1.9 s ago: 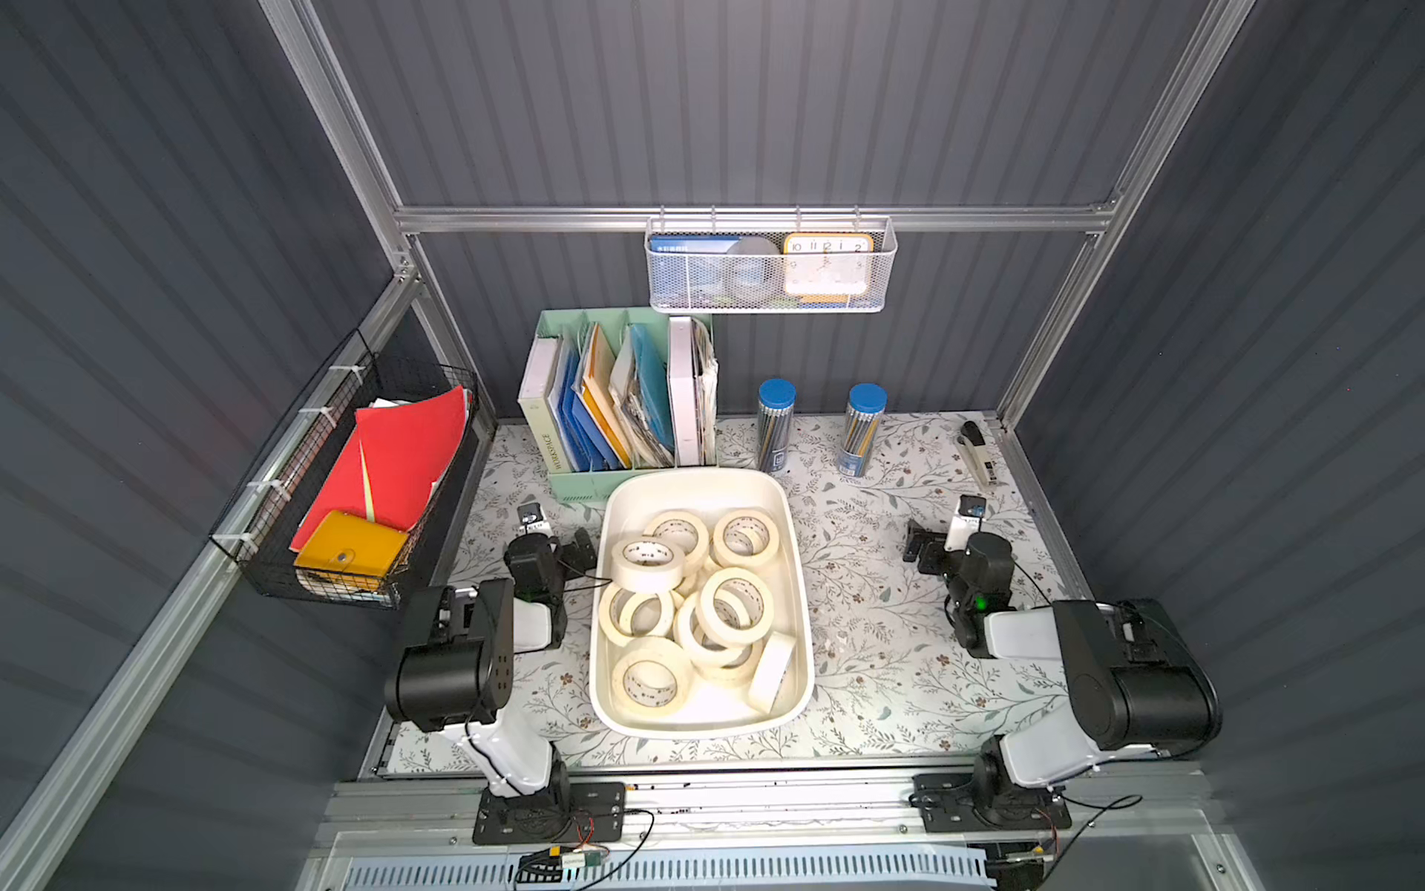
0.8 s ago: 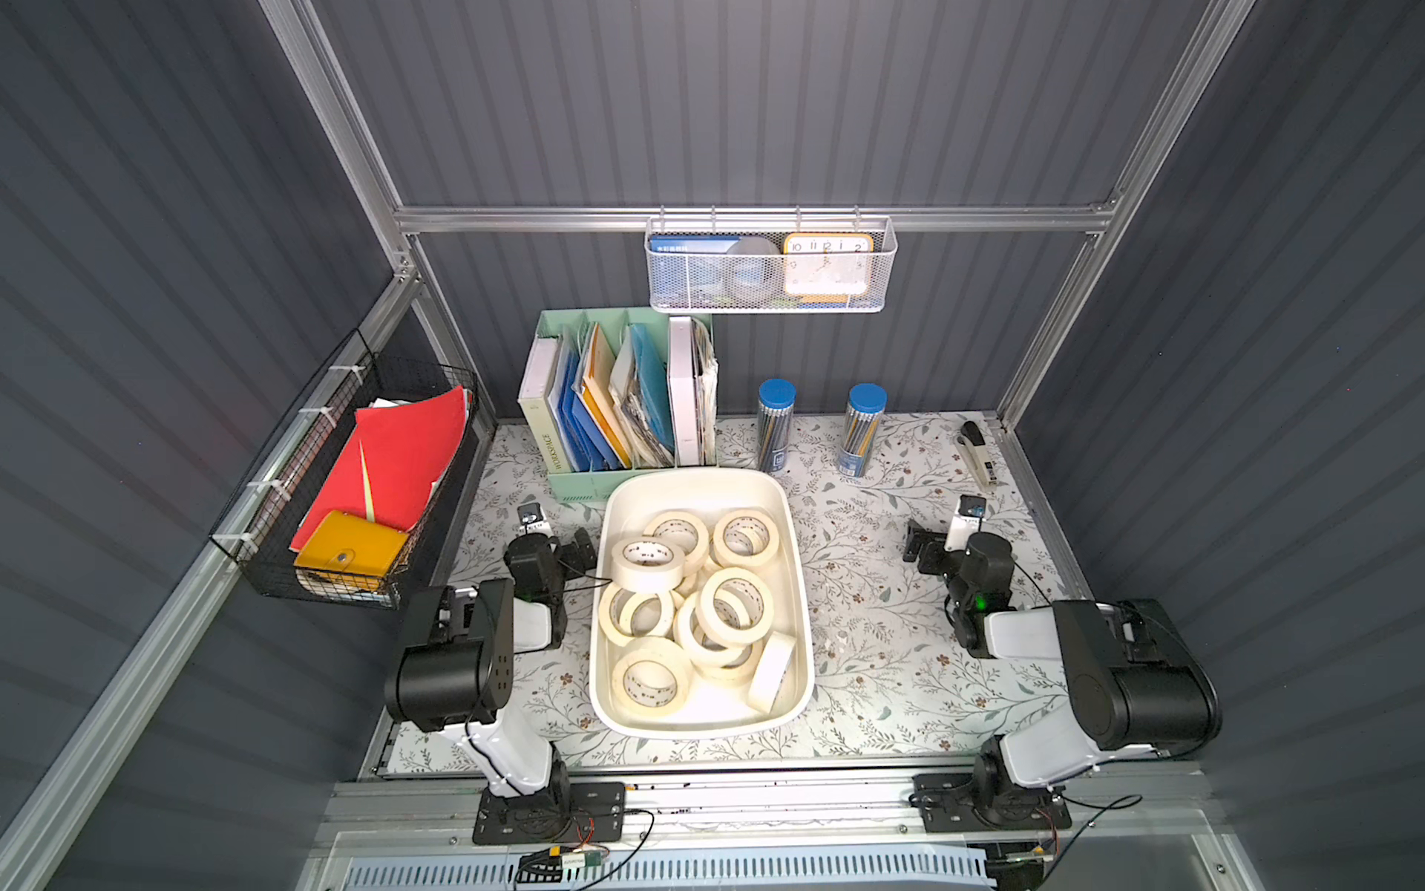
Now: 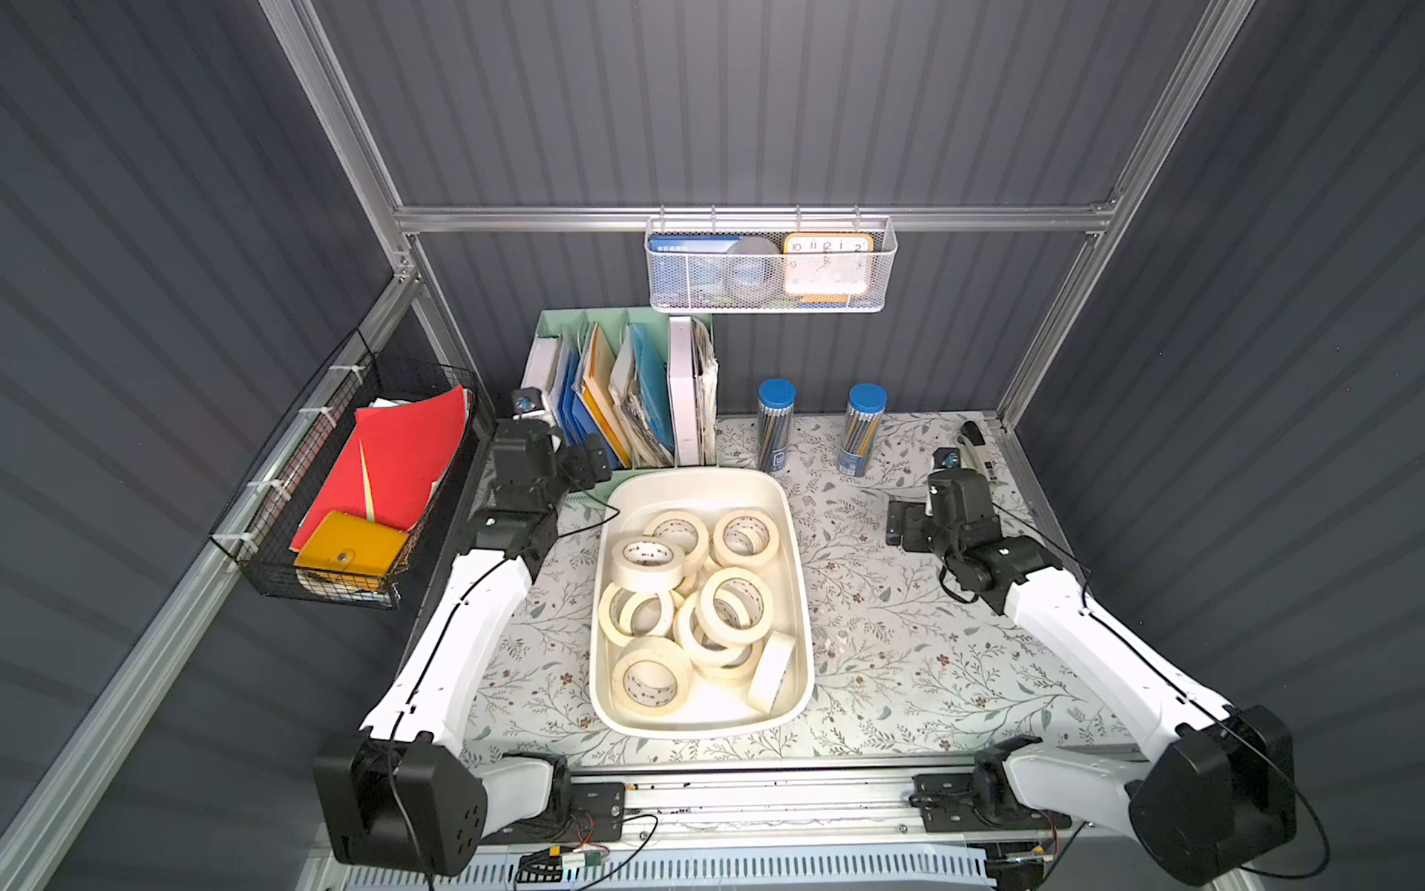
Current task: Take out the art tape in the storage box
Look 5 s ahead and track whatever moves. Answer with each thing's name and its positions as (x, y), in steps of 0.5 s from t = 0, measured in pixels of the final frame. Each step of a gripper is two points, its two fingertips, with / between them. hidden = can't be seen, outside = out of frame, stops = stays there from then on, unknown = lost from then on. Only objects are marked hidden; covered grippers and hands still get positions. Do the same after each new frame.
cream masking tape roll: (648, 561) (648, 561) (650, 564) (657, 541) (704, 521) (709, 521) (748, 515) (837, 500) (948, 518) (992, 527) (1001, 518)
robot's left gripper: (538, 449)/(598, 439) (597, 536)/(647, 532) (614, 562)/(634, 560) (622, 532)/(637, 532) (670, 511)/(684, 514) (679, 509)/(693, 512) (665, 498)/(713, 505) (621, 502)/(683, 502) (610, 523)/(668, 520) (591, 535)/(651, 531) (588, 541)/(647, 535)
robot's right gripper: (894, 514)/(953, 514) (881, 563)/(939, 555) (881, 575)/(939, 565) (822, 545)/(877, 531) (730, 520)/(771, 512) (723, 517)/(746, 514) (740, 517)/(750, 516) (837, 496)/(848, 496) (991, 522)/(1001, 527) (1018, 536)/(1027, 542) (1023, 528)/(1032, 533)

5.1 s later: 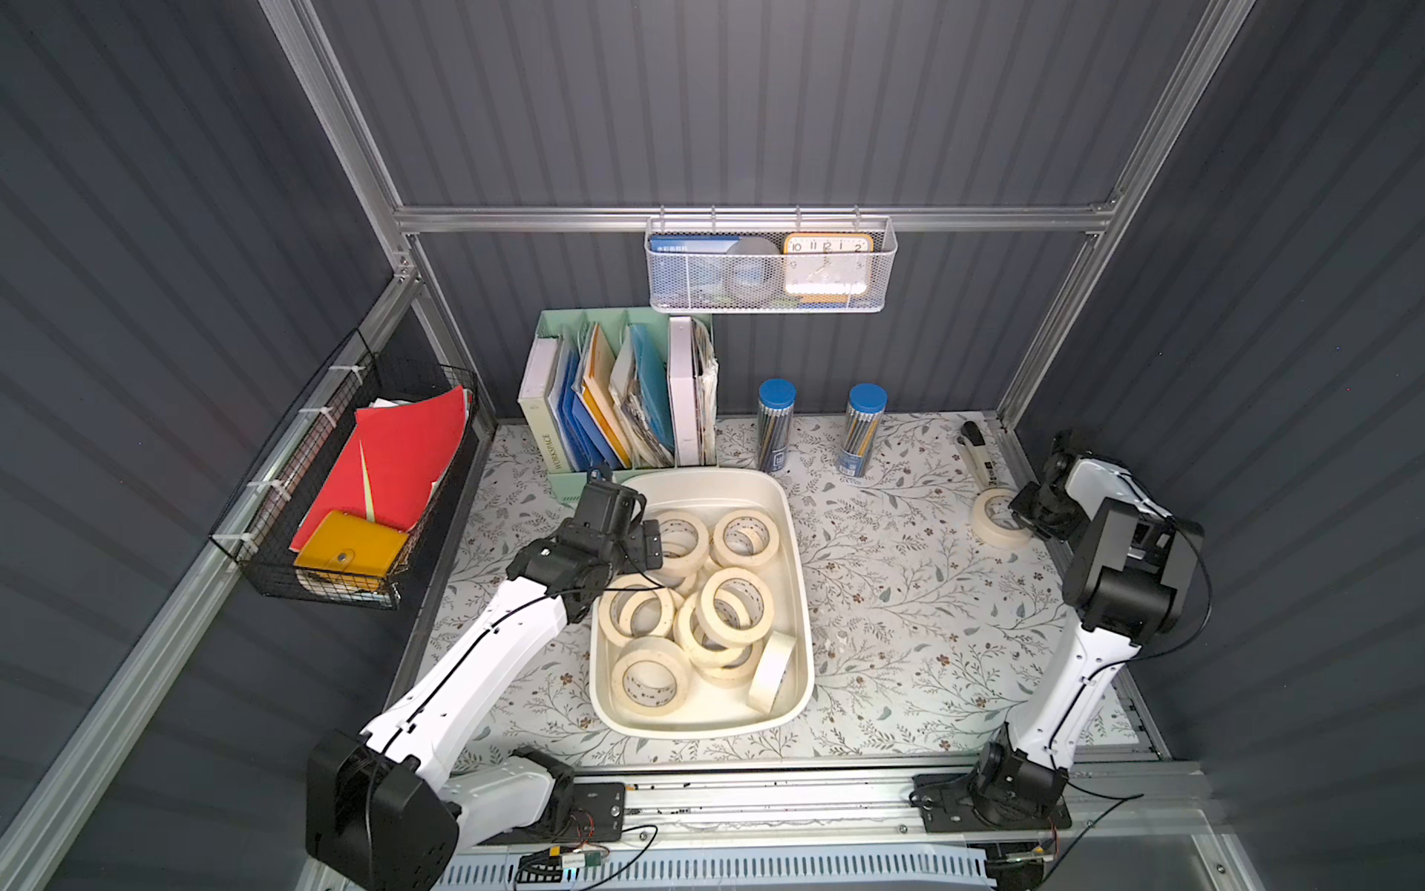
cream masking tape roll: (735, 606) (735, 606) (735, 606) (735, 606) (739, 605) (752, 602) (765, 600) stops
robot's left gripper: (587, 542)/(647, 536) (589, 537)/(649, 533) (610, 558)/(664, 557) (606, 581)/(653, 581) (597, 589)/(649, 588) (625, 555)/(671, 552) (636, 548)/(653, 546) (604, 563)/(658, 558) (607, 591)/(650, 582) (614, 586)/(626, 583) (606, 563)/(654, 553)
robot's right gripper: (1023, 527)/(1033, 533) (1009, 507)/(1048, 526) (868, 523)/(908, 526) (862, 542)/(902, 542) (863, 543)/(903, 543) (862, 548)/(901, 548) (864, 549)/(903, 548) (863, 550)/(902, 549) (864, 551)/(903, 549) (856, 564)/(894, 560) (827, 562)/(865, 555)

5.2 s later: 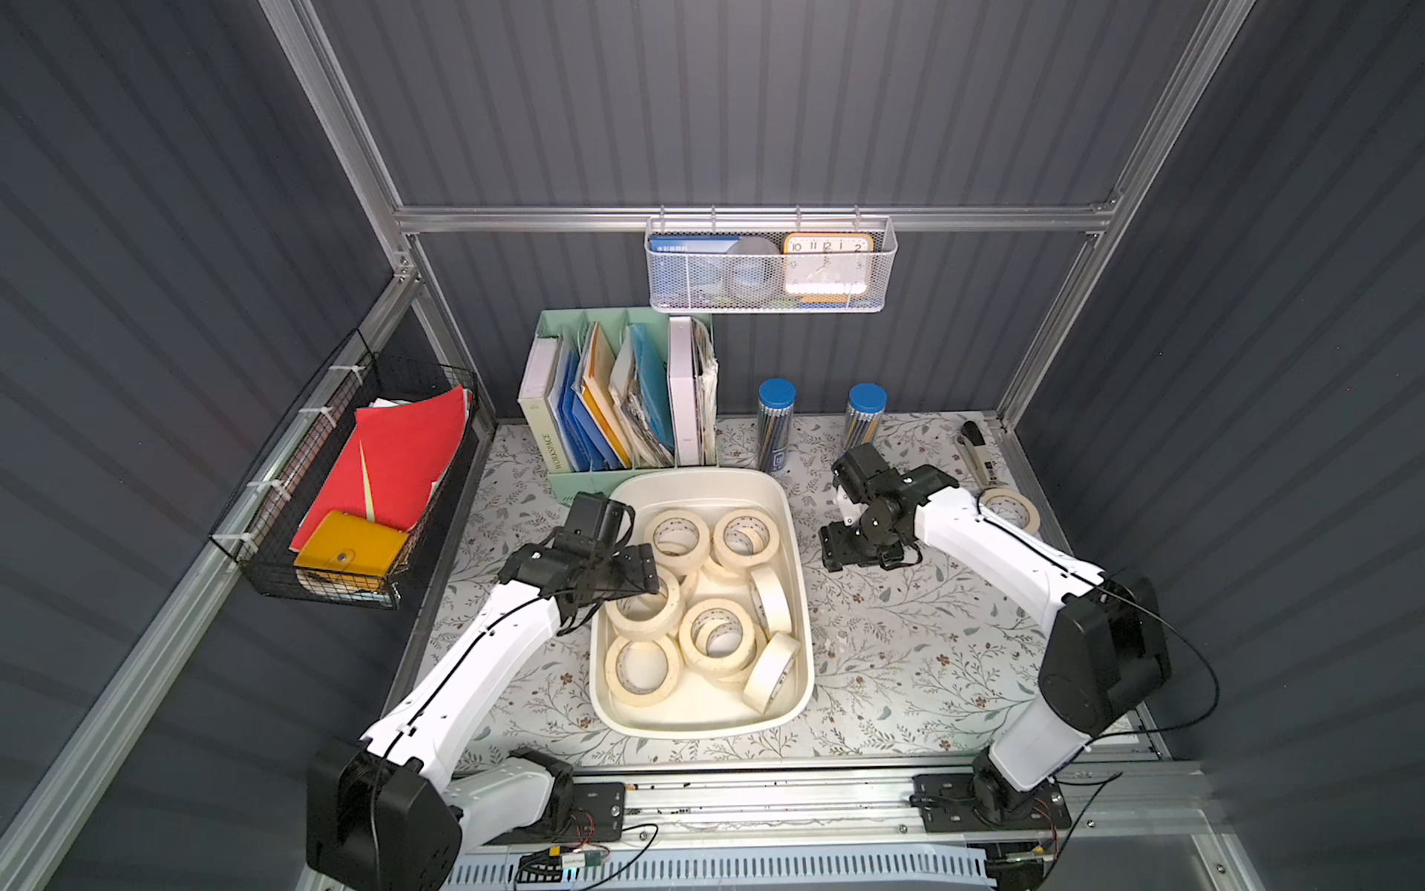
cream masking tape roll: (644, 601) (645, 595) (668, 555) (687, 531) (725, 515) (823, 499) (918, 504) (921, 514) stops
robot's left gripper: (602, 580)/(649, 570) (609, 602)/(630, 595) (628, 545)/(641, 541) (654, 532)/(667, 530) (644, 515)/(696, 509) (631, 495)/(686, 489) (630, 516)/(681, 509) (627, 519)/(678, 512) (626, 526)/(678, 519) (632, 538)/(677, 532) (646, 537)/(659, 535)
robot's right gripper: (825, 563)/(863, 556) (828, 565)/(866, 557) (758, 560)/(795, 547) (690, 526)/(723, 516) (719, 527)/(728, 525) (879, 486)/(890, 487) (933, 523)/(943, 526) (943, 526)/(954, 529) (939, 526)/(963, 533) (859, 513)/(887, 515) (802, 532)/(830, 530)

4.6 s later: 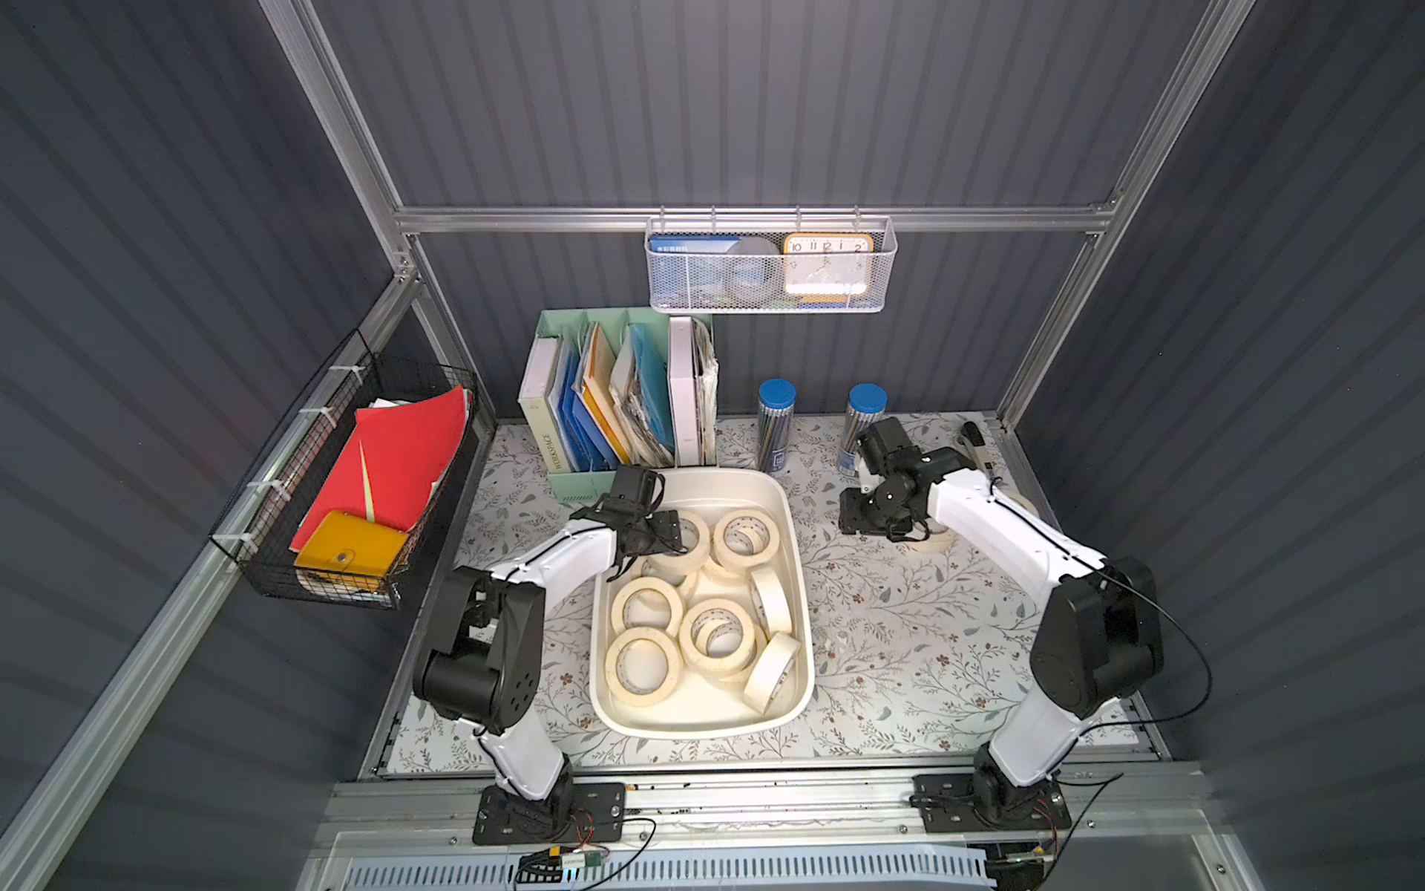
cream masking tape roll: (677, 539) (673, 533) (677, 508) (687, 513) (743, 503) (826, 496) (848, 515) (872, 518) stops
robot's left gripper: (634, 537)/(674, 532) (644, 536)/(657, 535) (642, 507)/(655, 506) (642, 507)/(657, 506) (615, 494)/(671, 491) (628, 499)/(682, 496) (629, 500)/(683, 497) (629, 501)/(683, 498) (638, 508)/(690, 505) (686, 512)/(731, 514) (699, 531)/(728, 533)
robot's right gripper: (841, 524)/(869, 525) (787, 529)/(815, 526) (702, 498)/(729, 492) (693, 510)/(705, 508) (739, 502)/(750, 501) (864, 492)/(875, 494) (864, 522)/(874, 524) (895, 527)/(905, 529) (875, 499)/(909, 505) (835, 538)/(870, 539) (828, 539)/(864, 540)

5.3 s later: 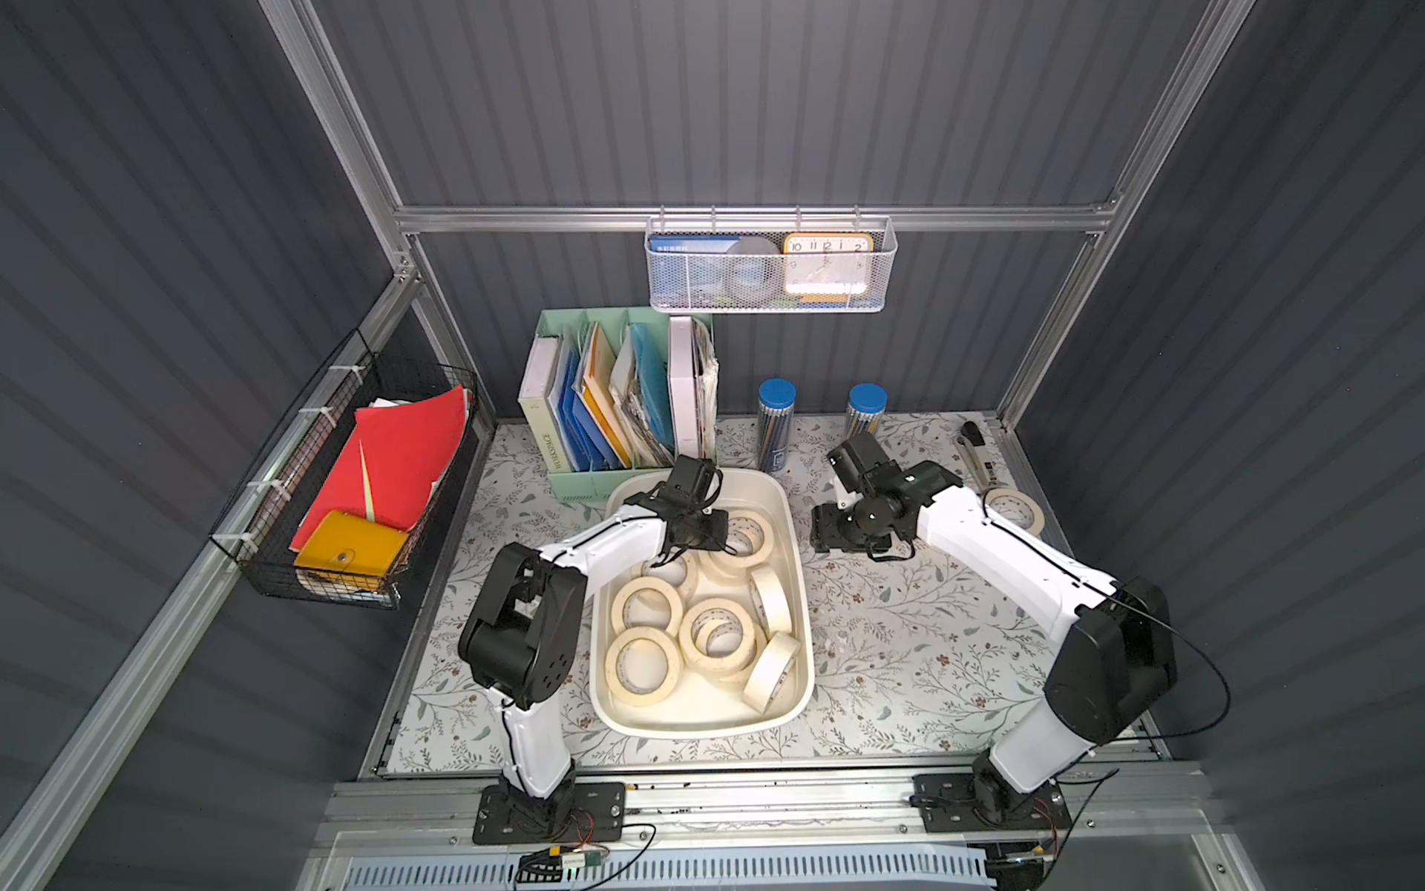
cream masking tape roll: (741, 537) (739, 537) (736, 538) (730, 537) (730, 521) (756, 512) (830, 481) (822, 504) (807, 516) stops
robot's left gripper: (707, 531)/(722, 532) (679, 500)/(704, 503) (690, 535)/(719, 538) (697, 534)/(708, 536) (697, 513)/(708, 514) (675, 494)/(724, 499) (663, 501)/(715, 506) (668, 503)/(719, 507) (669, 504)/(720, 508) (669, 505)/(720, 509) (667, 516)/(713, 518)
robot's right gripper: (811, 540)/(846, 539) (749, 508)/(782, 504) (753, 521)/(786, 517) (750, 526)/(783, 521) (739, 522)/(758, 520) (762, 516)/(773, 515) (861, 482)/(872, 482) (829, 512)/(840, 511) (821, 520)/(831, 519) (812, 522)/(837, 519) (810, 486)/(842, 483)

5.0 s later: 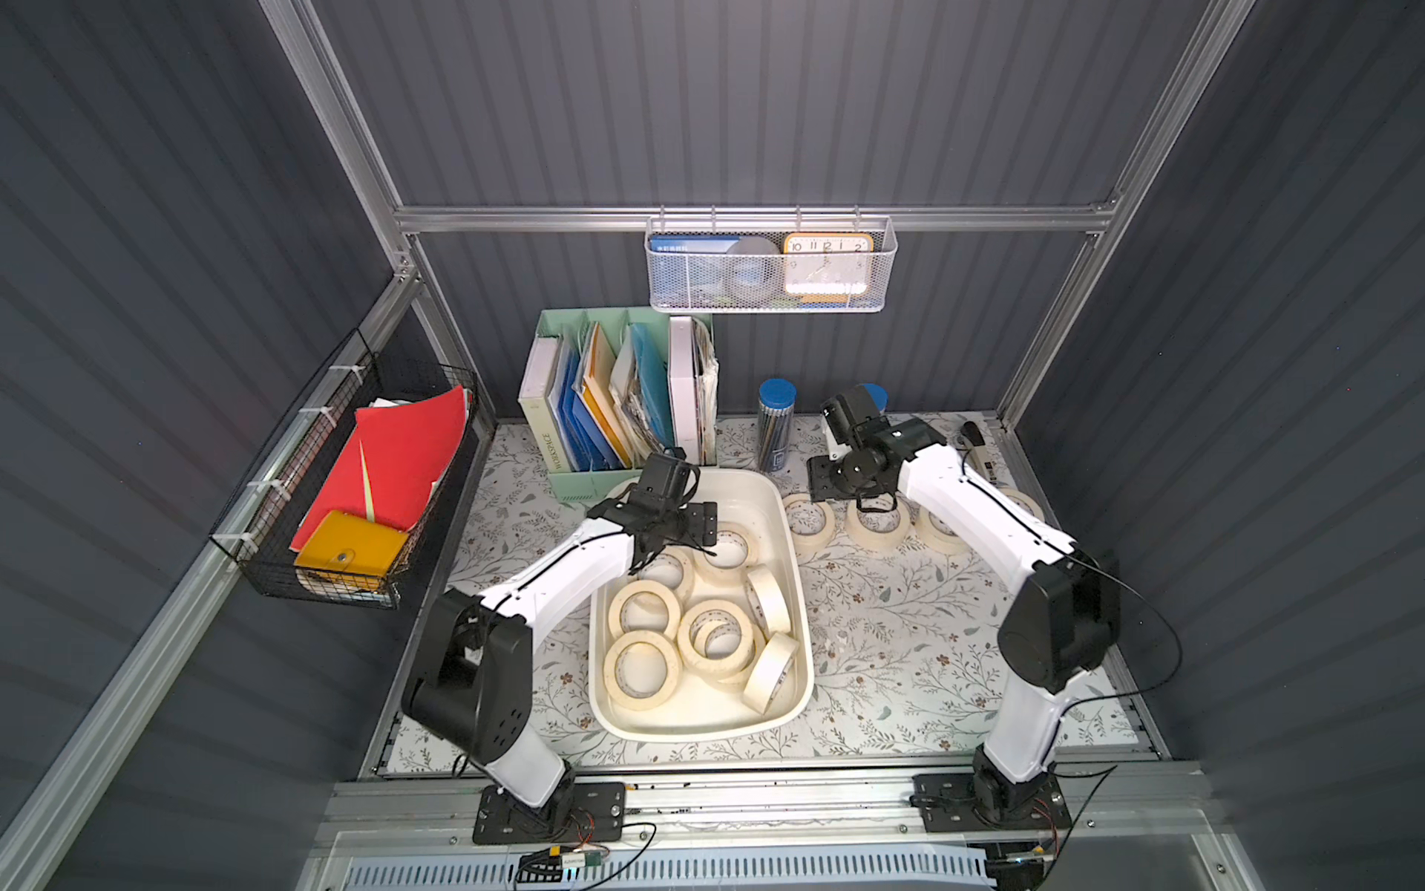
cream masking tape roll: (733, 550) (733, 550) (727, 544) (724, 524) (729, 519) (778, 525) (940, 537) (1019, 589) (1026, 584) stops
robot's left gripper: (667, 519)/(712, 521) (680, 539)/(718, 542) (696, 539)/(708, 541) (691, 518)/(702, 520) (697, 513)/(709, 515) (679, 500)/(727, 505) (672, 506)/(721, 509) (690, 500)/(736, 504) (691, 510)/(737, 513) (680, 514)/(728, 517) (684, 547)/(721, 546)
robot's right gripper: (810, 489)/(842, 485) (798, 539)/(831, 533) (792, 548)/(824, 543) (749, 524)/(780, 518) (742, 524)/(761, 522) (767, 518)/(779, 516) (959, 535)/(972, 539) (1047, 612)/(1058, 621) (1047, 595)/(1057, 604) (1040, 552)/(1076, 578) (931, 541)/(969, 555)

